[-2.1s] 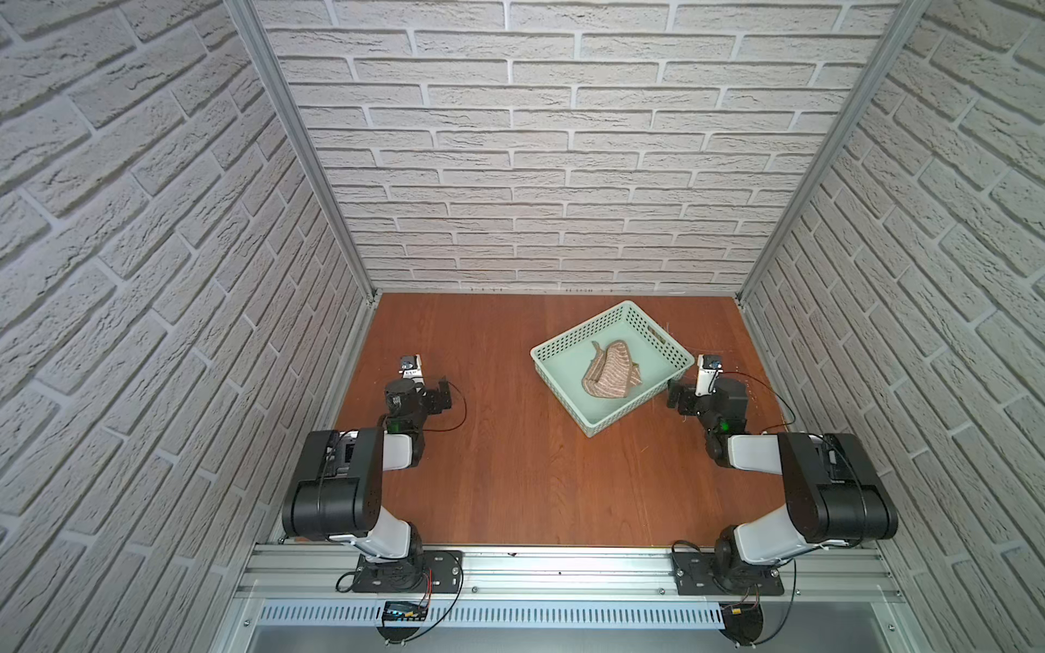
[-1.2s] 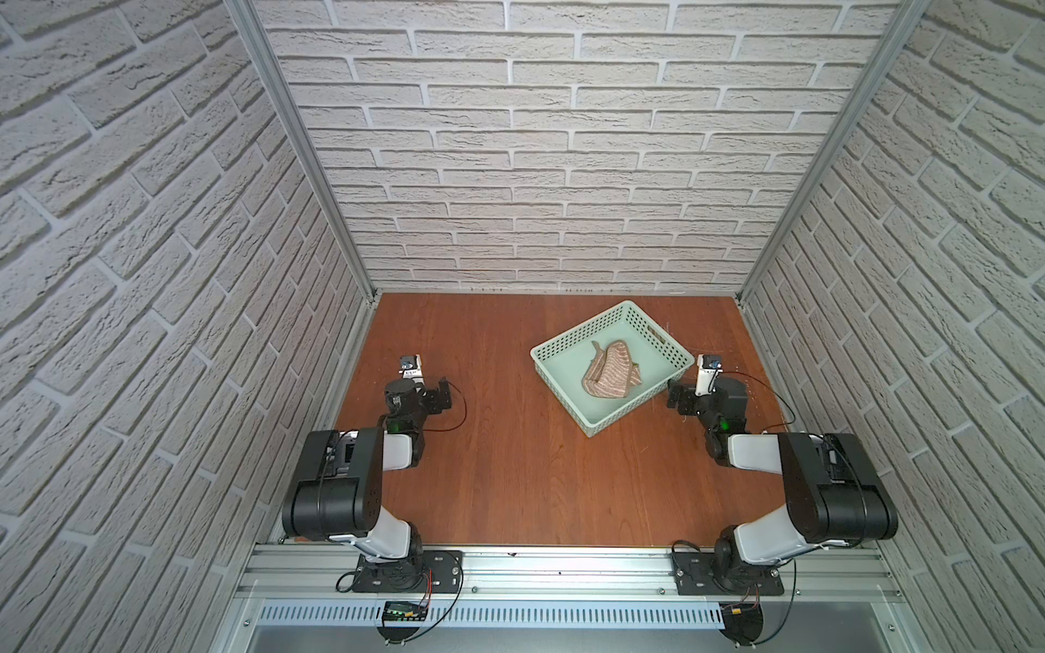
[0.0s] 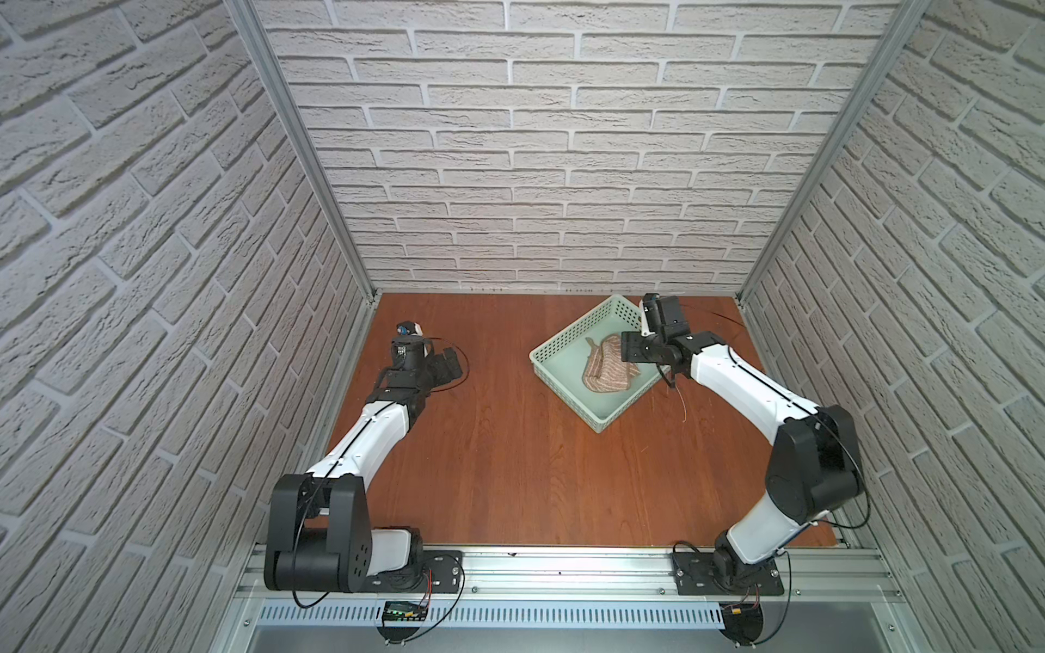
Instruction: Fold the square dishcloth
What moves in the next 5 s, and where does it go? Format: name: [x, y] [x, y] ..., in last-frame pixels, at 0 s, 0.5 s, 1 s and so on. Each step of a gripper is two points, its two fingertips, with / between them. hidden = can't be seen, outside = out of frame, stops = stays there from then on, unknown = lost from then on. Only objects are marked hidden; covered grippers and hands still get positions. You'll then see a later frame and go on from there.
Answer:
striped pink dishcloth: [609, 364] [609, 364] [610, 365] [615, 353] [641, 332] [698, 366] [635, 406] [542, 406] [509, 402] [529, 411] [529, 413]
left gripper: [449, 353]/[460, 367] [458, 349]/[469, 365] [479, 357]/[490, 373] [517, 364]/[525, 381] [558, 365]/[563, 385] [559, 359]/[566, 378] [531, 335]/[542, 351] [452, 320]/[465, 335] [424, 348]/[441, 364] [465, 398]/[478, 416] [482, 424]/[488, 438]
right gripper: [622, 356]/[624, 338] [605, 352]/[612, 340] [603, 348]/[614, 344] [617, 330]/[622, 325] [648, 306]/[649, 298] [700, 345]/[703, 337] [640, 380]/[642, 372] [534, 369]/[537, 362] [513, 364]/[516, 358] [557, 377]/[560, 371] [552, 403]/[554, 390]

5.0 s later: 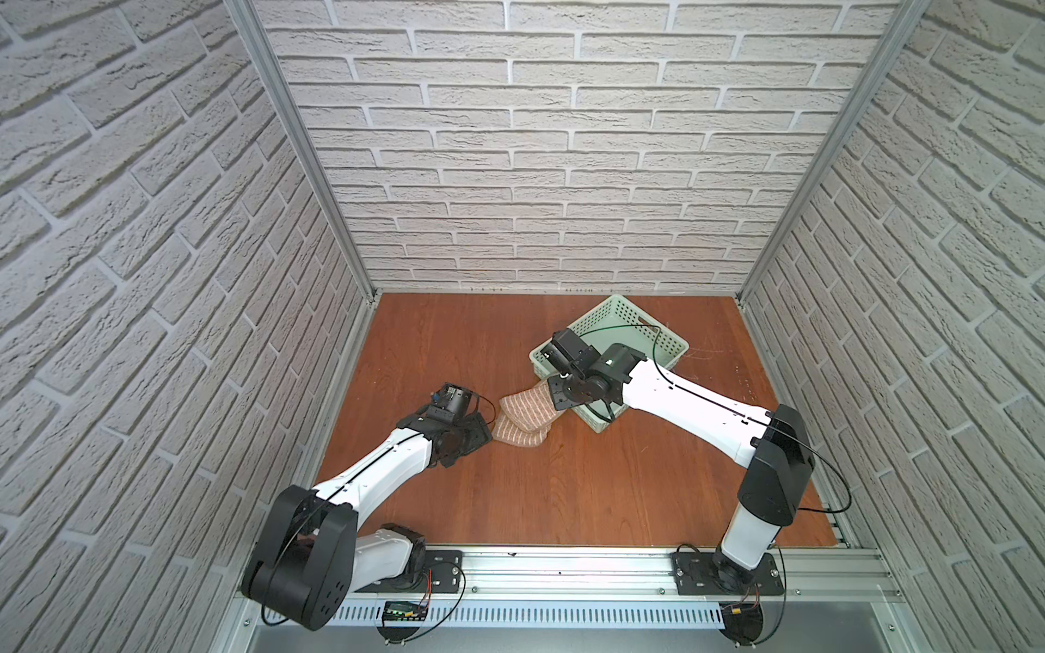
striped pink dishcloth: [529, 413] [527, 413] [529, 411] [528, 411] [519, 411] [488, 394] [475, 418] [478, 421] [483, 417] [489, 412] [493, 416]
left gripper: [482, 424]/[488, 438] [488, 426]/[491, 433] [490, 429]/[493, 436] [489, 432]/[492, 438] [478, 431]/[482, 438] [440, 411]/[444, 418] [415, 424]/[420, 430] [427, 426]/[432, 433] [446, 423]/[453, 431] [465, 420]/[473, 430] [479, 404]/[487, 414]
right gripper: [552, 403]/[554, 390] [540, 415]/[542, 400] [549, 441]/[550, 426] [540, 435]/[542, 424] [529, 423]/[530, 414] [519, 393]/[521, 385] [527, 416]/[528, 408] [523, 415]/[526, 407] [516, 405]/[520, 398] [509, 395]/[514, 389] [517, 409]/[522, 401]

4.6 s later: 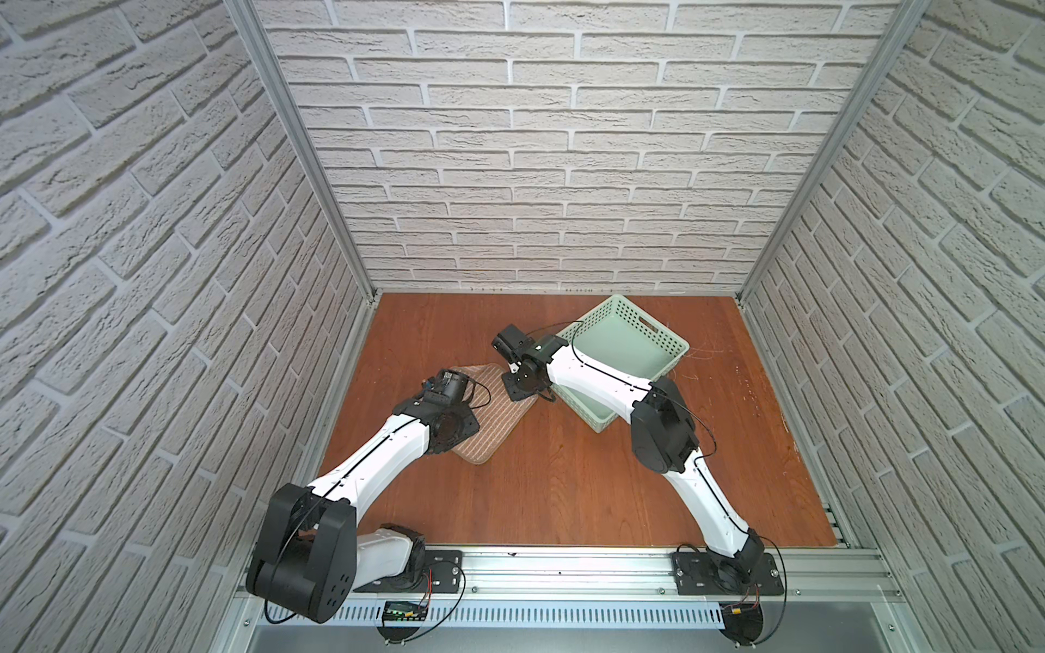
left gripper: [469, 420]/[477, 429] [482, 401]/[489, 410] [494, 381]/[501, 391] [493, 374]/[500, 385] [482, 374]/[490, 387] [470, 434]/[478, 444] [469, 463]/[478, 464] [468, 474]/[476, 471] [467, 472]/[472, 469] [455, 460]/[460, 456] [447, 439]/[452, 439]
right gripper: [508, 393]/[513, 387] [519, 412]/[524, 405] [531, 432]/[536, 422] [541, 441]/[545, 431] [550, 445]/[552, 434] [552, 447]/[553, 436] [551, 449]/[552, 439] [550, 452]/[551, 443] [549, 454]/[550, 447] [531, 432]/[533, 426] [522, 418]/[525, 412]

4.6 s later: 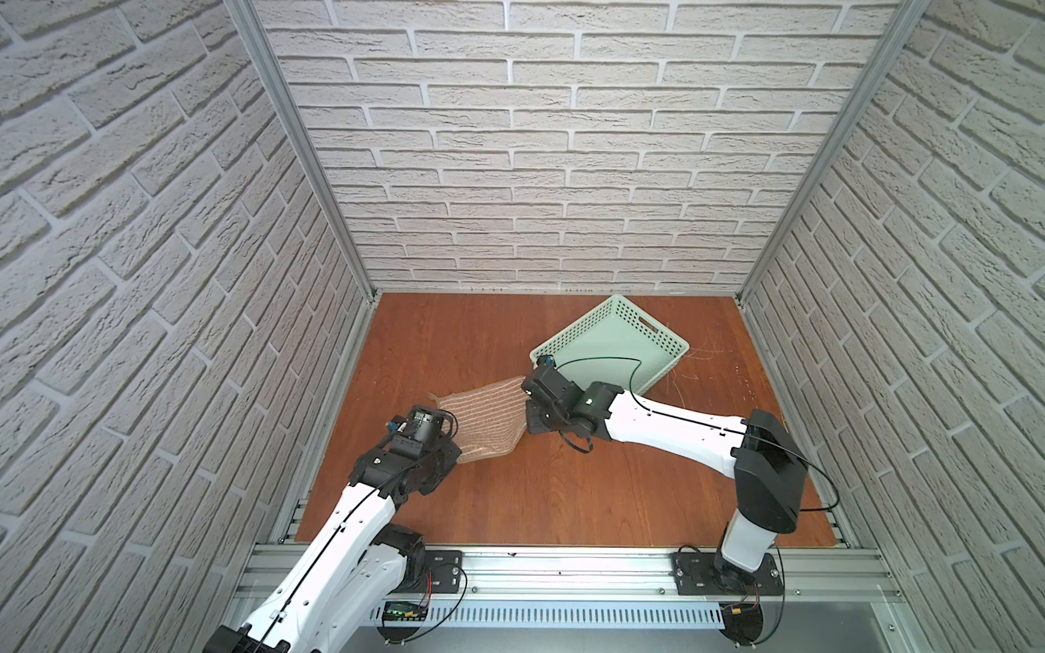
striped pink dishcloth: [483, 418] [484, 413] [484, 408] [485, 403] [480, 402] [478, 402] [478, 403] [490, 412] [505, 423] stops
left gripper: [452, 457]/[457, 454] [446, 435]/[451, 435] [440, 412]/[445, 416] [434, 390]/[439, 397] [427, 379]/[433, 390] [425, 375]/[432, 388] [433, 390]/[436, 405] [451, 408]/[450, 423] [467, 420]/[464, 434] stops
right gripper: [527, 428]/[529, 421] [520, 416]/[524, 410] [513, 404]/[518, 399] [506, 392]/[513, 389] [505, 392]/[515, 387] [505, 396]/[516, 391] [509, 407]/[519, 401] [531, 425]/[536, 416] [555, 441]/[557, 429] stops

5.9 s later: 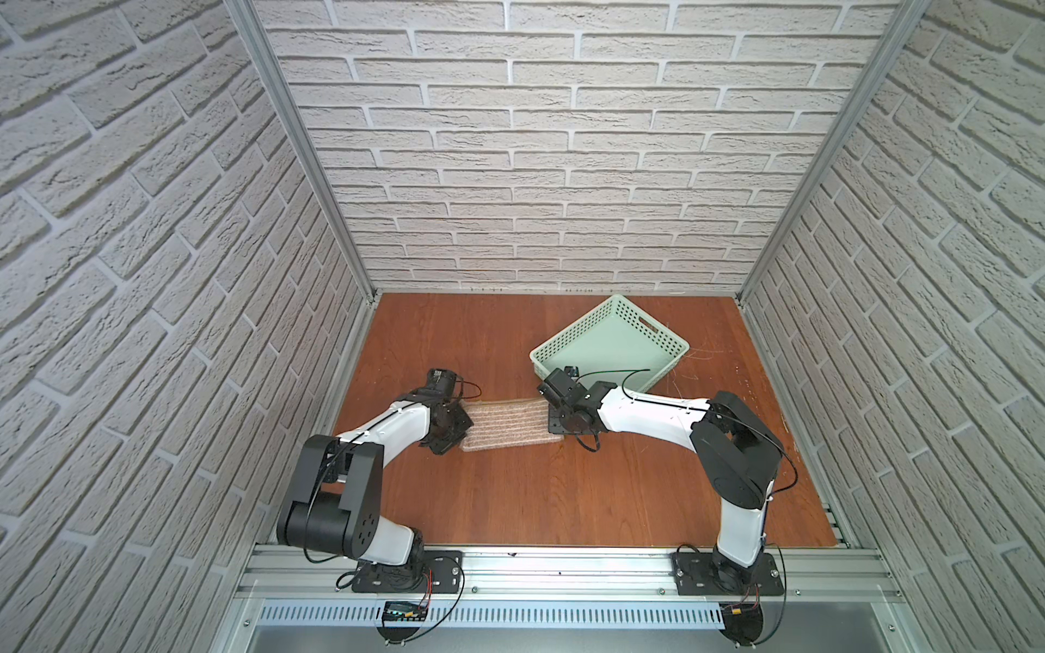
striped pink dishcloth: [509, 423] [514, 424] [518, 426] [521, 427] [523, 427] [525, 428] [541, 431] [556, 433] stops
left gripper: [467, 421]/[467, 429] [492, 415]/[495, 421] [517, 409]/[523, 413] [533, 408]/[541, 410] [542, 412]/[552, 410] [546, 414]/[558, 411] [549, 416]/[560, 411] [551, 418]/[563, 413] [560, 417]/[571, 412] [573, 413]/[585, 406] [586, 399]/[595, 400]
right gripper: [550, 431]/[557, 423] [557, 429]/[563, 419] [564, 427]/[569, 415] [577, 422]/[582, 409] [595, 416]/[600, 403] [605, 415]/[609, 402] [605, 419]/[610, 406] [596, 425]/[601, 412] [601, 430]/[606, 416] [617, 433]/[622, 420] [619, 439]/[624, 426]

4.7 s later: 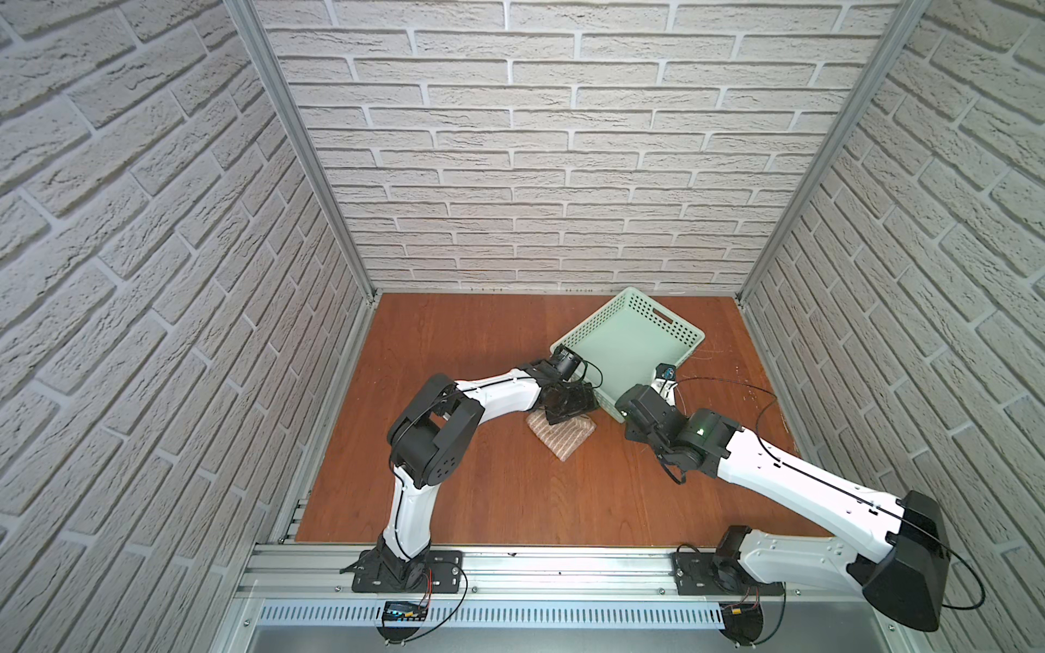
left gripper: [585, 406]/[594, 397] [587, 394]/[595, 401] [583, 377]/[592, 391] [553, 368]/[562, 384] [498, 385]/[508, 400] [504, 404]/[512, 417] [521, 408]/[529, 422] [532, 406]/[540, 420] [533, 406]/[541, 418] stops
right gripper: [625, 436]/[630, 423] [615, 441]/[620, 427] [610, 438]/[615, 425] [605, 431]/[610, 418] [576, 426]/[580, 411] [561, 426]/[567, 414] [560, 426]/[567, 415] [566, 430]/[573, 419] [571, 436]/[577, 424] stops

